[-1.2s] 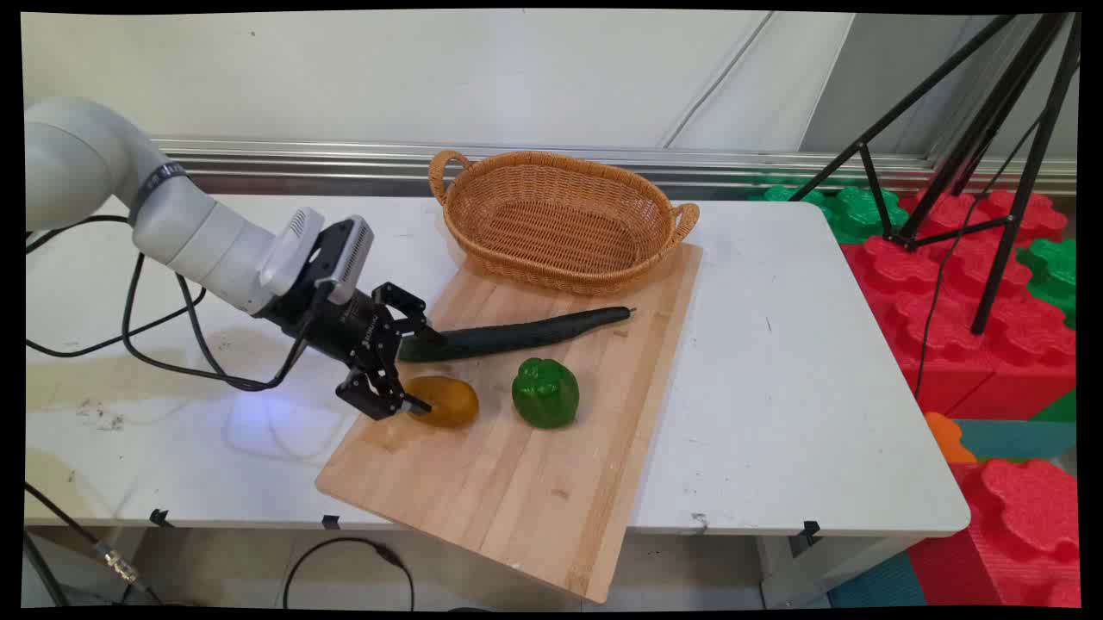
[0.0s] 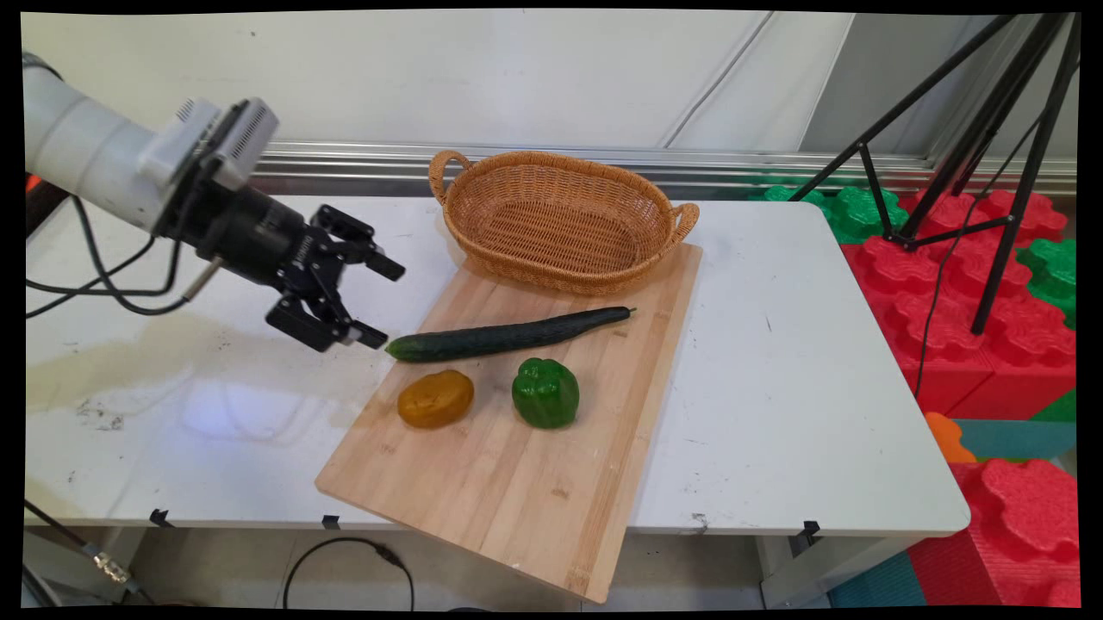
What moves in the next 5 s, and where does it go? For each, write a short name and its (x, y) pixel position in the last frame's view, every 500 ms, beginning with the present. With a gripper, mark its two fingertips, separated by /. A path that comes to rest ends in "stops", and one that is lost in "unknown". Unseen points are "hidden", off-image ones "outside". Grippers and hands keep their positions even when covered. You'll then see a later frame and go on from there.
black robot gripper: (383, 343)/(402, 276) (354, 315)/(371, 249) (336, 289)/(352, 226) (358, 294)/(365, 236) (384, 315)/(387, 261) (417, 335)/(417, 283) (446, 347)/(449, 296) (471, 354)/(472, 304) (488, 353)/(485, 318) (493, 346)/(493, 326) (489, 336)/(489, 314)

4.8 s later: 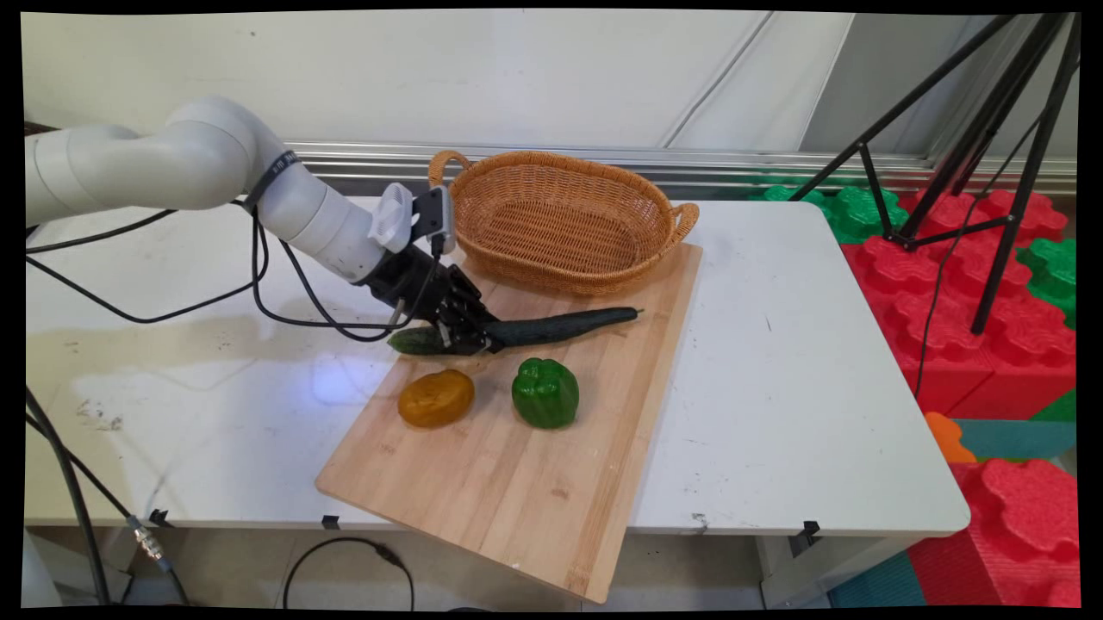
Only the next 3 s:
long dark green cucumber: (508, 332) (498, 309) (488, 286) (477, 225) (481, 170) (507, 159) (533, 174)
black robot gripper: (495, 344)/(495, 324) (481, 323)/(481, 301) (467, 301)/(467, 277) (455, 243)/(453, 219) (459, 188)/(457, 165) (489, 175)/(487, 153) (519, 189)/(515, 167)

